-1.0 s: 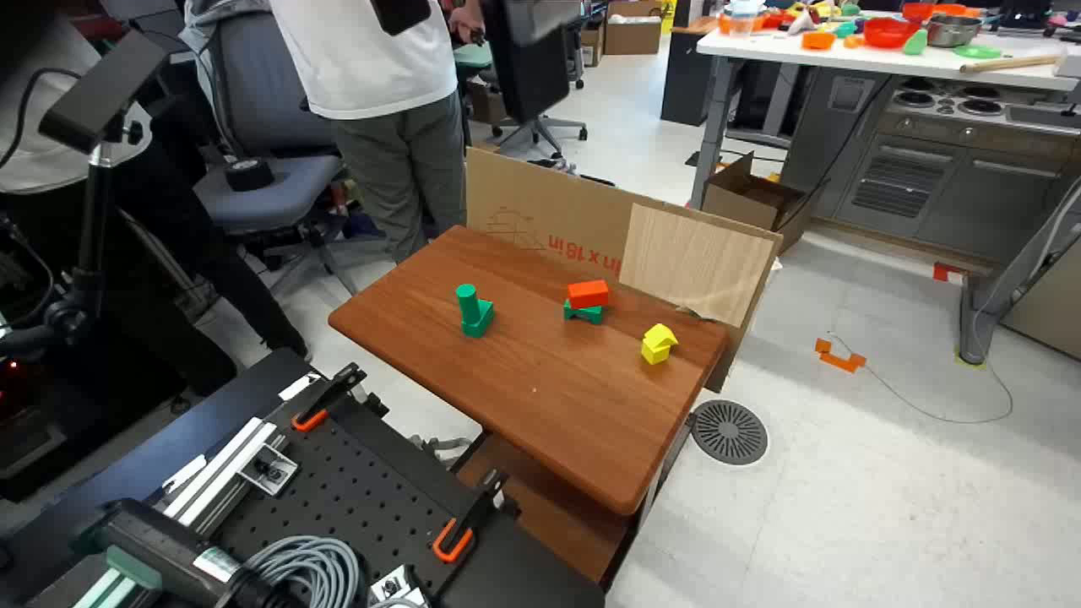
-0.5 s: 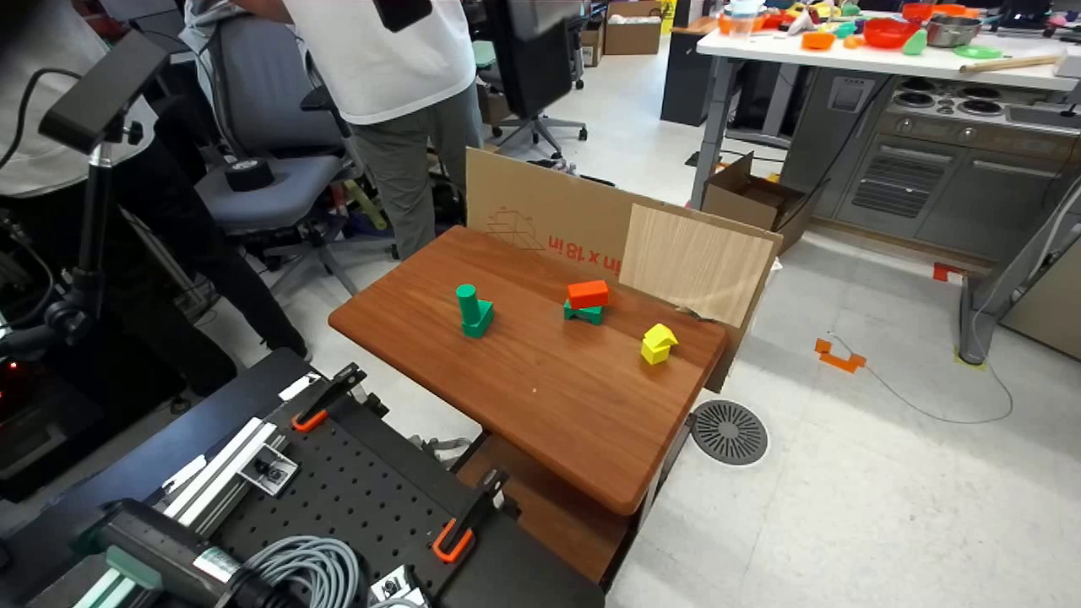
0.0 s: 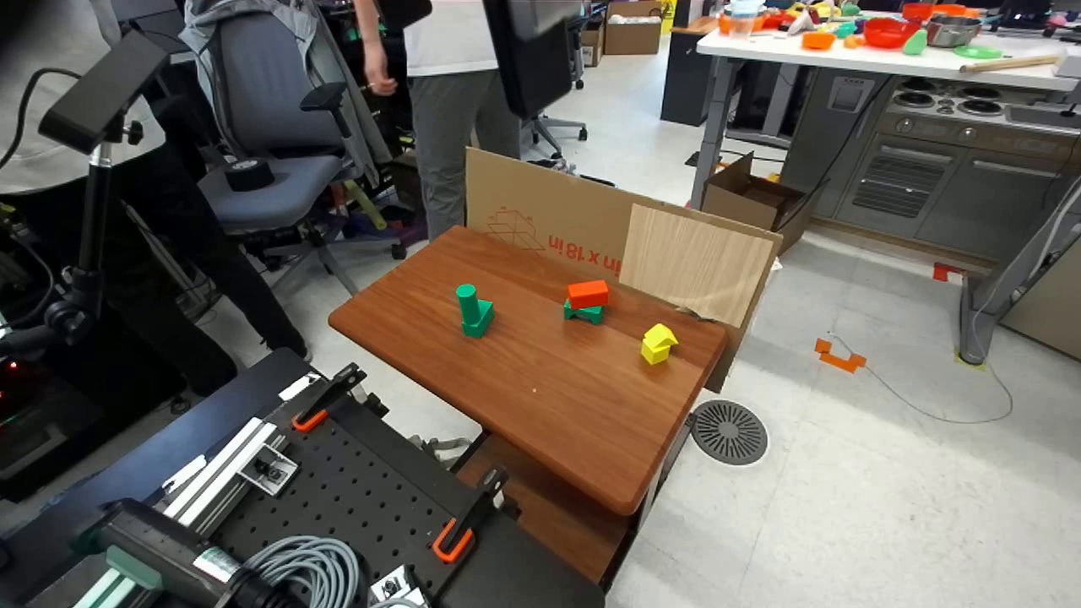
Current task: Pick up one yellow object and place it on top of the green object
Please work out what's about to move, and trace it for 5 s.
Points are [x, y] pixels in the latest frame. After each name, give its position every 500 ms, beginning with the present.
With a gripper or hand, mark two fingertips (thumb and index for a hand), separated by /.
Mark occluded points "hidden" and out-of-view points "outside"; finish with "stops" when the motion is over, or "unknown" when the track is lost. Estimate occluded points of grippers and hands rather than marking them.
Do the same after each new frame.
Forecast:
hand on the left: [394, 83]/[387, 95] outside outside outside [488, 39]/[481, 51] outside [444, 111]/[434, 123] outside [355, 89]/[348, 105] [326, 112]/[317, 126] [325, 127]/[316, 140]
gripper: [540, 104]/[418, 28] [509, 181]/[413, 101] [524, 342]/[472, 272] [558, 436]/[536, 367] [591, 450]/[581, 387] [624, 425]/[610, 372] [643, 386]/[625, 339] [657, 368]/[636, 324] [662, 371]/[642, 328] [675, 359]/[653, 317] [674, 358]/[650, 319]

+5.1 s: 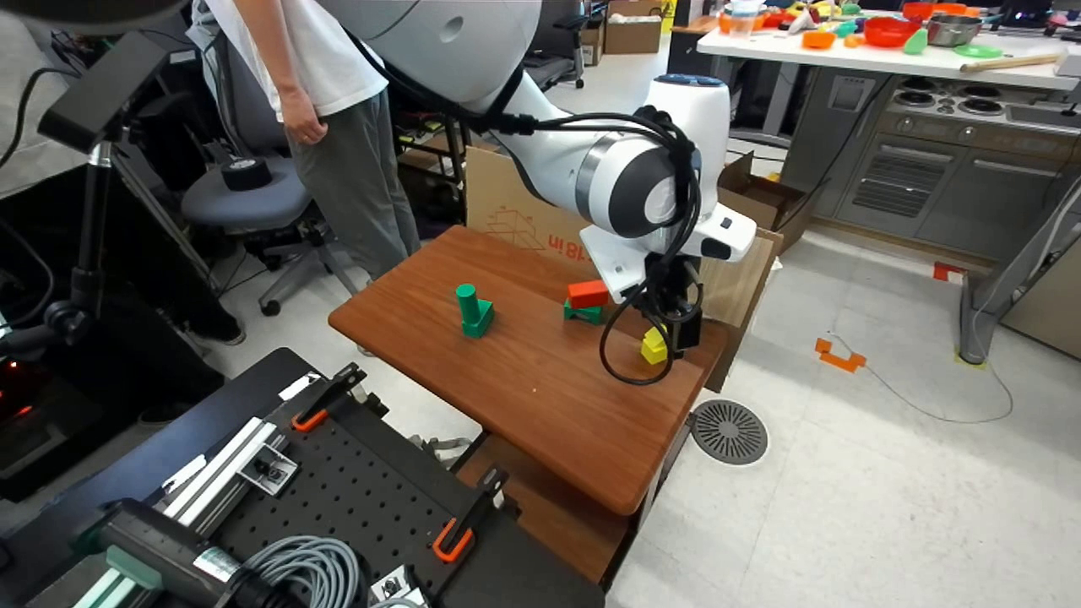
yellow wedge block: [659, 336] [659, 336] [622, 328] [582, 319] [538, 312] [478, 316] [461, 293] [462, 289] stops
hand on the left: [326, 128]/[318, 142] [323, 144]/[314, 158] [268, 150]/[259, 163] [211, 156]/[200, 168] [159, 162]/[147, 174] [147, 174]/[134, 187] [140, 175]/[128, 188] [137, 183]/[124, 196] stops
gripper: [674, 357]/[649, 318] [669, 346]/[651, 322] [672, 338]/[662, 325] [661, 304]/[650, 291] [545, 324]/[532, 311] [491, 318]/[476, 308] [472, 293]/[456, 285] [471, 287]/[454, 281] [472, 281]/[455, 278] [476, 281]/[459, 278] [486, 277]/[453, 271]

